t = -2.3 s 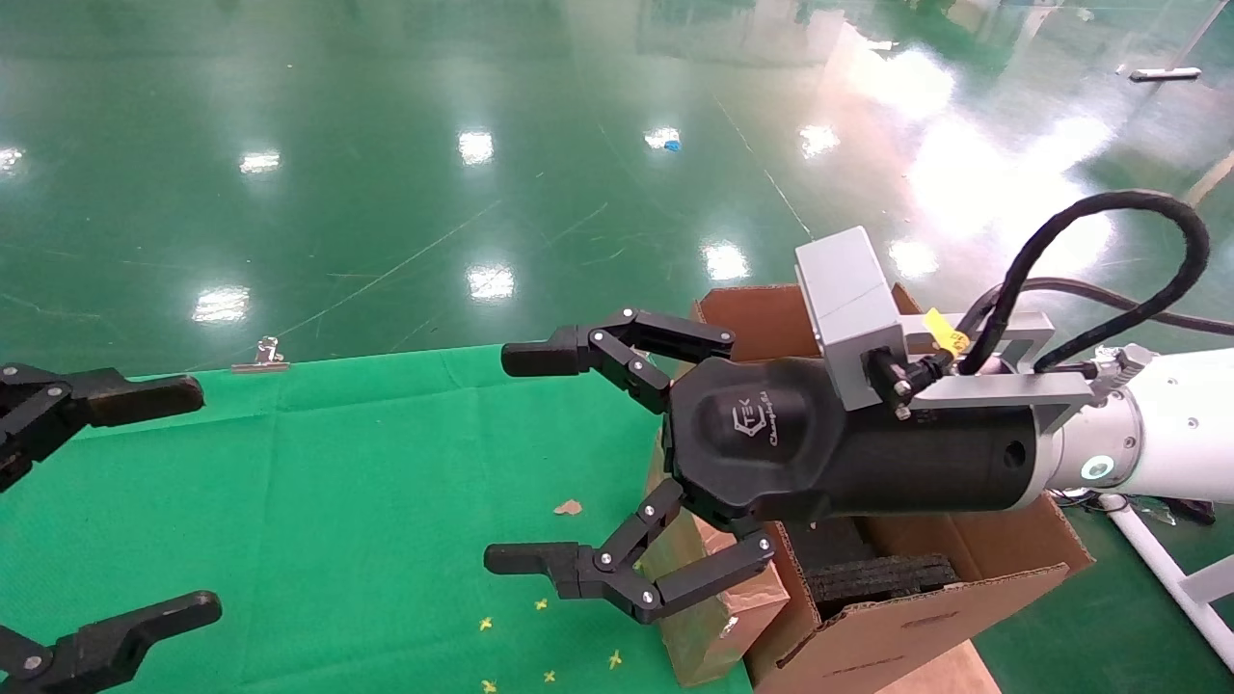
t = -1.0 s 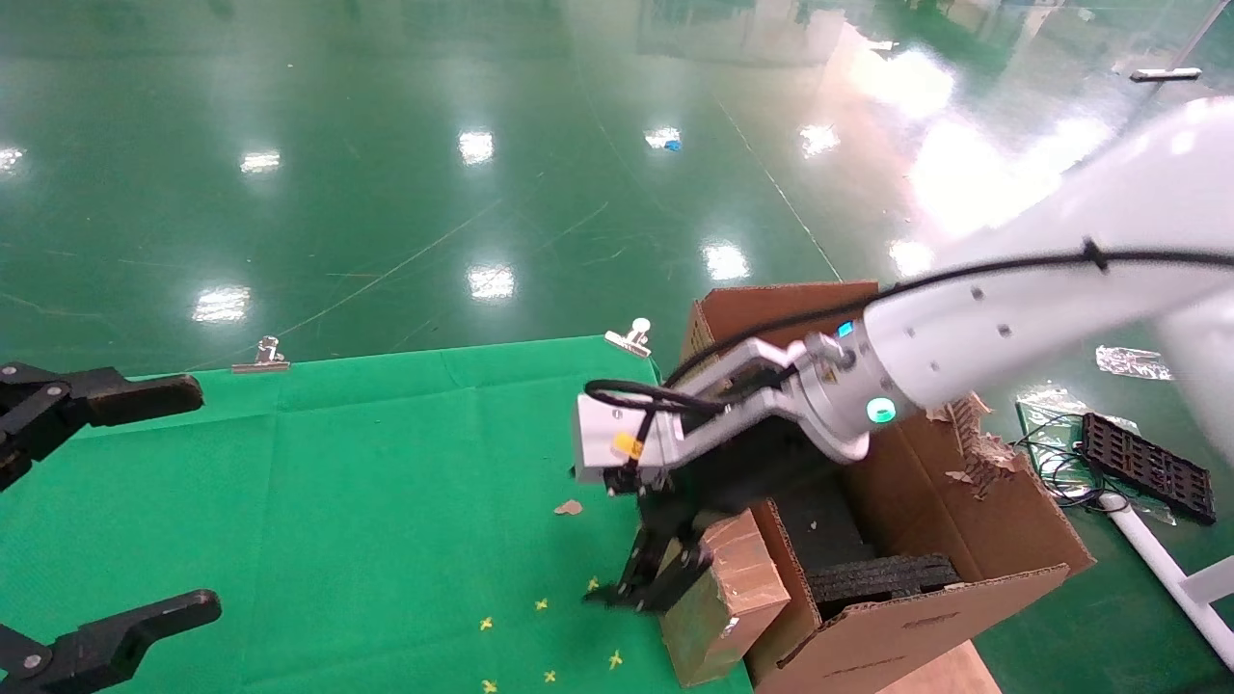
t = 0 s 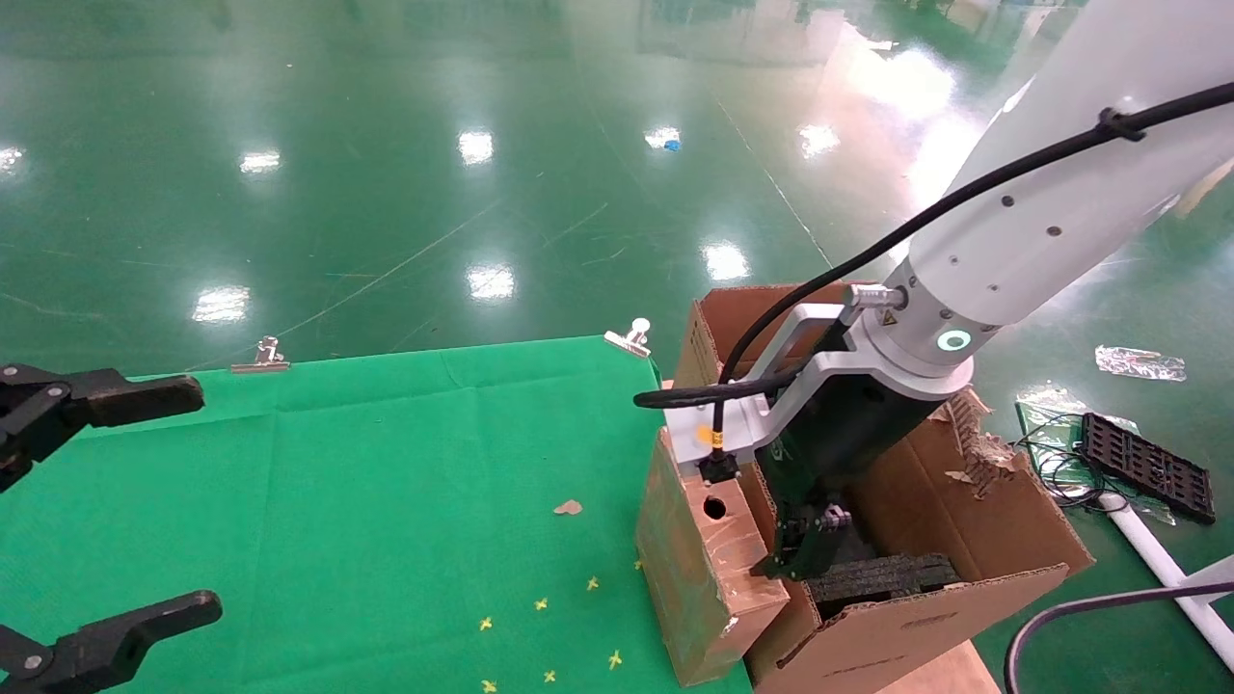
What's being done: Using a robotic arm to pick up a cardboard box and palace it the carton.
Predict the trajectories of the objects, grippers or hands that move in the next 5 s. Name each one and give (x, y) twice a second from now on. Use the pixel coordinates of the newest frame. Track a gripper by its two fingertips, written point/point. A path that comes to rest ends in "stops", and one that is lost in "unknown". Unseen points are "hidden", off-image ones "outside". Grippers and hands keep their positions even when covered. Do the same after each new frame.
small brown cardboard box: (708, 551) (708, 551) (708, 551) (708, 552) (709, 553) (700, 549) (773, 270) (895, 269) (946, 401) (931, 458) (908, 475)
robot's right gripper: (725, 558)/(697, 466) (710, 556)/(720, 470) (667, 546)/(720, 495) (669, 568)/(722, 520) (682, 583)/(725, 543) (680, 538)/(701, 518) (714, 280)/(727, 272) (896, 283)/(911, 279) (943, 403)/(958, 401) (931, 461)/(945, 459) (899, 491)/(911, 489)

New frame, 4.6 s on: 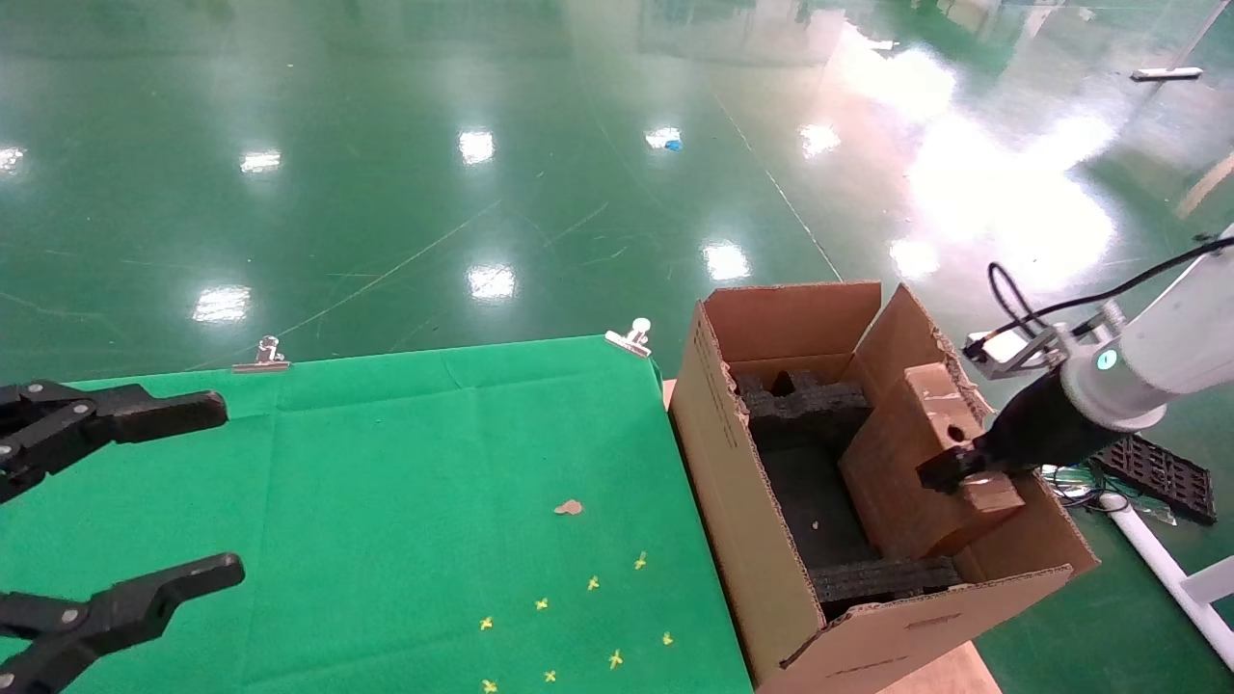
small brown cardboard box: (927, 467) (906, 475) (900, 478) (893, 488) (862, 503) stops
robot's right gripper: (923, 472)/(936, 469) (895, 493)/(906, 491) (894, 490)/(909, 487) (888, 473)/(921, 467) (877, 333)/(930, 320) (874, 227)/(936, 208) (728, 280)/(775, 255) (597, 343)/(634, 300) (512, 405)/(541, 326) (474, 509)/(491, 362) (471, 564)/(483, 384)

